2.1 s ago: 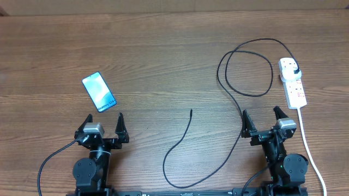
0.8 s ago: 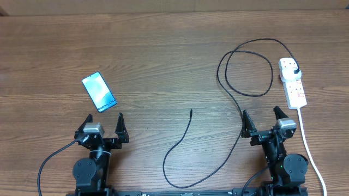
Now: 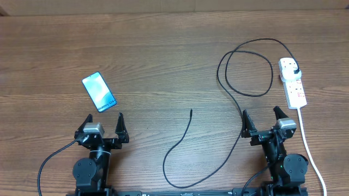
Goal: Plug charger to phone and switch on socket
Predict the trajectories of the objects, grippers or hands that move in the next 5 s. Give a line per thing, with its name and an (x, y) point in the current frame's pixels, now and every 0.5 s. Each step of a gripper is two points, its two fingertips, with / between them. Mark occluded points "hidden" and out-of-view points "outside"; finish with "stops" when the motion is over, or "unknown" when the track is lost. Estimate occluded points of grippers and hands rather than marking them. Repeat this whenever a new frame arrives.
robot's left gripper: (92, 116)/(120, 114) (92, 116)/(120, 114) (91, 120)/(120, 118) (75, 119)/(107, 114) (67, 104)/(101, 96) (73, 98)/(105, 89) (85, 102)/(113, 90) (79, 98)/(105, 83) (80, 98)/(105, 83) (79, 96)/(102, 81) (86, 98)/(107, 85)

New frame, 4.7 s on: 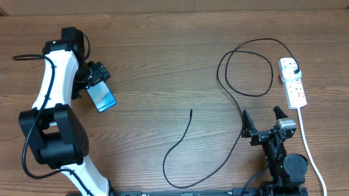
robot's left gripper: (82, 97)/(104, 82) (88, 98)/(109, 85) (91, 95)/(112, 83) (89, 99)/(110, 87) (89, 99)/(110, 87) (89, 98)/(110, 86) (91, 98)/(112, 85) stops

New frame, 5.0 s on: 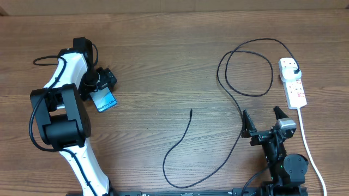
blue-screen smartphone: (99, 92) (100, 91) (101, 91) (101, 91) (101, 91) (101, 89) (100, 86) (112, 75) (133, 66) (142, 61) (146, 58)
robot's left gripper: (92, 99)/(112, 87) (93, 98)/(111, 87) (94, 98)/(110, 88) (95, 98)/(110, 88) (95, 97)/(110, 88) (95, 97)/(110, 88) (94, 90)/(109, 80) (104, 77)/(117, 64) (133, 74)/(140, 56) (145, 66)/(146, 45) (145, 65)/(146, 43)

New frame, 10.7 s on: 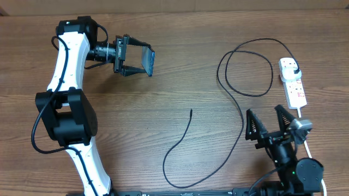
blue-screen smartphone: (148, 61) (147, 62) (147, 64) (153, 73) (169, 79) (185, 84) (194, 87) (195, 88) (201, 91) stops
robot's left gripper: (147, 68)/(149, 46) (146, 69)/(149, 47) (145, 72)/(149, 51) (150, 82)/(157, 63) (165, 87)/(174, 69) (184, 93)/(193, 76) (192, 95)/(201, 78) (195, 95)/(204, 78) (200, 99)/(210, 82) stops
robot's right gripper: (251, 110)/(277, 106) (245, 87)/(270, 88) (218, 76)/(230, 80) (208, 79)/(217, 89) (194, 87)/(208, 97) (191, 88)/(208, 98) (196, 88)/(212, 101) (198, 88)/(213, 99) (202, 89)/(213, 97) (207, 91)/(212, 95) (210, 94)/(211, 94)

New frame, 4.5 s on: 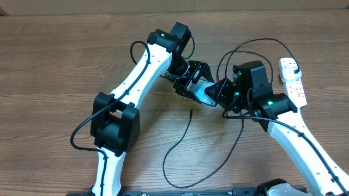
blue-screen smartphone: (203, 92) (203, 92) (203, 93) (205, 93) (206, 91) (210, 79) (207, 68) (206, 63) stops
robot's left gripper: (201, 100)/(212, 82) (202, 100)/(212, 83) (202, 100)/(212, 83) (200, 103)/(214, 80) (183, 86)/(197, 63) (174, 74)/(185, 51) (176, 67)/(186, 43) (190, 66)/(202, 41) (194, 68)/(206, 43) (196, 69)/(208, 44) (197, 70)/(209, 45)
robot's right gripper: (207, 91)/(212, 95) (210, 94)/(211, 94) (210, 94)/(210, 94) (211, 94)/(211, 94) (212, 93)/(213, 93) (216, 79)/(216, 79) (215, 69)/(215, 69) (215, 66)/(215, 66) (210, 64)/(210, 64) stops

